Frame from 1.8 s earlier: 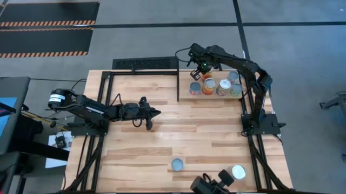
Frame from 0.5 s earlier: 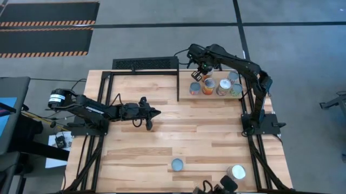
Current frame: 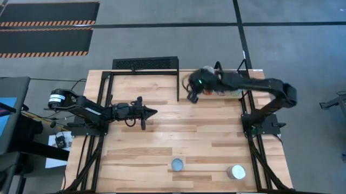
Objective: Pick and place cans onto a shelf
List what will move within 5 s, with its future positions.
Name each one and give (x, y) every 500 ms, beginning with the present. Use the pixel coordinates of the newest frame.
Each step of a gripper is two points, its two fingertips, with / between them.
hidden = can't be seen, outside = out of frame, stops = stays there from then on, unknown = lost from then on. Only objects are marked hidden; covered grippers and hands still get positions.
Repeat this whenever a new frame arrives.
robot's right gripper: (189, 86)/(189, 86) (192, 127)/(192, 127) (214, 152)/(214, 152) (230, 171)/(233, 171) (231, 169)/(237, 168) (231, 170)/(236, 169) (230, 169)/(234, 168) (230, 170)/(234, 170) (231, 169)/(232, 169) (232, 155)/(232, 155) (211, 120)/(212, 120)

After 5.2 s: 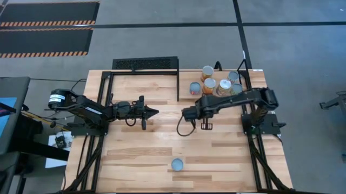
robot's right gripper: (208, 111)/(208, 111) (212, 114)/(212, 114) (213, 117)/(213, 114) (213, 120)/(214, 117) (213, 121)/(215, 117) (212, 117)/(213, 112) (209, 114)/(213, 110) (207, 113)/(212, 109) (205, 115)/(210, 111) (207, 115)/(208, 114) (212, 98)/(212, 97)

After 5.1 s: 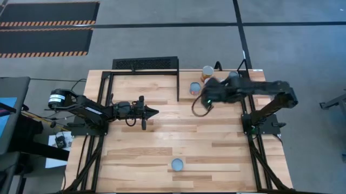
robot's left gripper: (159, 111)/(159, 112) (159, 111)/(159, 112) (159, 112)/(159, 112) (159, 111)/(159, 112) (159, 111)/(159, 112) (159, 111)/(159, 112) (159, 111)/(159, 112) (159, 111)/(159, 112) (160, 114)/(160, 114) (165, 133)/(165, 133) (162, 146)/(162, 146)
robot's right gripper: (214, 92)/(214, 92) (222, 63)/(222, 63) (222, 69)/(222, 68) (219, 71)/(219, 71) (220, 74)/(220, 73) (218, 74)/(218, 74) (217, 75)/(218, 74) (218, 72)/(220, 70) (203, 92)/(204, 92) (194, 117)/(194, 117) (190, 149)/(190, 148)

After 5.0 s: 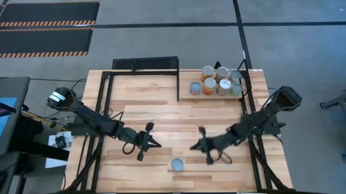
short red-labelled can: (177, 165) (177, 165) (178, 163) (182, 137) hidden hidden hidden hidden hidden (193, 75) (193, 75)
robot's left gripper: (162, 146)/(162, 146) (160, 143)/(160, 143) (160, 142)/(160, 142) (157, 126)/(157, 126) (157, 114)/(157, 114) (157, 114)/(157, 114) (157, 114)/(157, 114) (157, 114)/(157, 114) (157, 114)/(157, 114) (157, 115)/(157, 115) (157, 118)/(157, 118)
robot's right gripper: (190, 149)/(190, 148) (183, 171)/(181, 166) (180, 168)/(179, 167) (181, 144)/(181, 144) (185, 92)/(185, 92) (188, 75)/(188, 75) (188, 75)/(188, 75) (188, 76)/(189, 75) (189, 77)/(190, 75) (189, 75)/(190, 73) (189, 87)/(189, 87)

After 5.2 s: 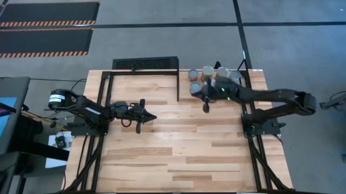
robot's left gripper: (157, 118)/(157, 118) (156, 113)/(156, 113) (147, 106)/(147, 106) (142, 103)/(142, 103) (134, 100)/(134, 100) stops
robot's right gripper: (191, 94)/(191, 94) (203, 101)/(203, 101) (212, 102)/(212, 102) (214, 102)/(214, 102) (217, 101)/(217, 100) (218, 98)/(218, 97) stops

